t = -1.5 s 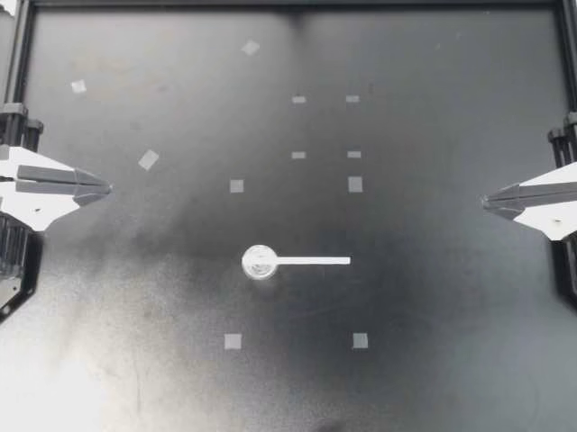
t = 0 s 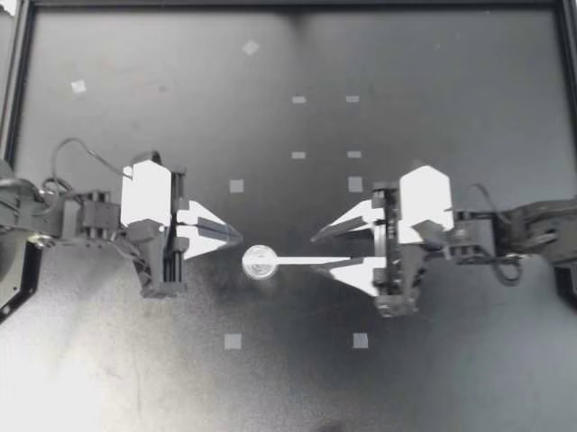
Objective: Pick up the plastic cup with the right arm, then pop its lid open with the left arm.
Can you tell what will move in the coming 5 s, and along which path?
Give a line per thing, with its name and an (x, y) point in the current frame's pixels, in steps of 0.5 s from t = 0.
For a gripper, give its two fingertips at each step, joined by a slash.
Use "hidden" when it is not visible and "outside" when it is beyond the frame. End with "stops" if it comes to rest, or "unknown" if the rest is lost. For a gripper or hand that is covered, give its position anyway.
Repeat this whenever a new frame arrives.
clear plastic cup with lid: (260, 262) (260, 262) (261, 262) (264, 262) (268, 263) (272, 264) (274, 254) (276, 236) (282, 227) (291, 231) (301, 235)
robot's left gripper: (231, 235)/(231, 235) (241, 251)/(241, 251) (244, 254)/(244, 254) (243, 258)/(243, 258) (243, 258)/(243, 259) (244, 256)/(244, 257) (201, 209)/(201, 216) (219, 209)/(219, 216) (244, 220)/(242, 224) (246, 215)/(239, 229) (240, 206)/(239, 257)
robot's right gripper: (319, 274)/(320, 228) (294, 285)/(300, 236) (277, 287)/(286, 237) (269, 289)/(278, 239) (273, 290)/(279, 245) (276, 277)/(279, 254) (289, 267)/(288, 238) (293, 248)/(293, 217) (275, 244)/(276, 214) (289, 258)/(289, 231) (304, 254)/(302, 224)

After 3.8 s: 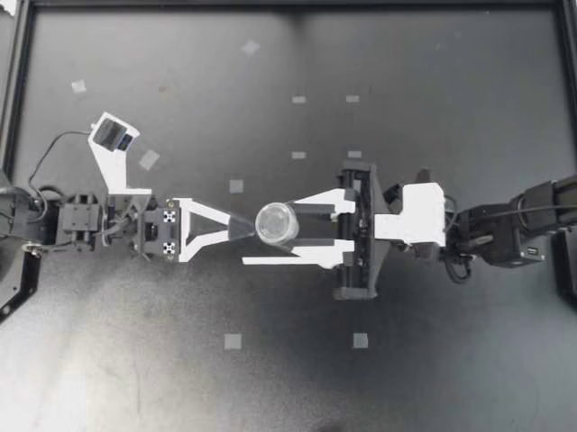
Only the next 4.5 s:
clear plastic cup with lid: (278, 225) (287, 229) (297, 233) (304, 237) stops
robot's left gripper: (240, 222)/(240, 226) (250, 216)/(242, 223) (241, 208)/(239, 250) (240, 204)/(238, 258) stops
robot's right gripper: (280, 241)/(281, 210) (278, 254)/(279, 226) (300, 250)/(300, 221) (302, 258)/(300, 229) stops

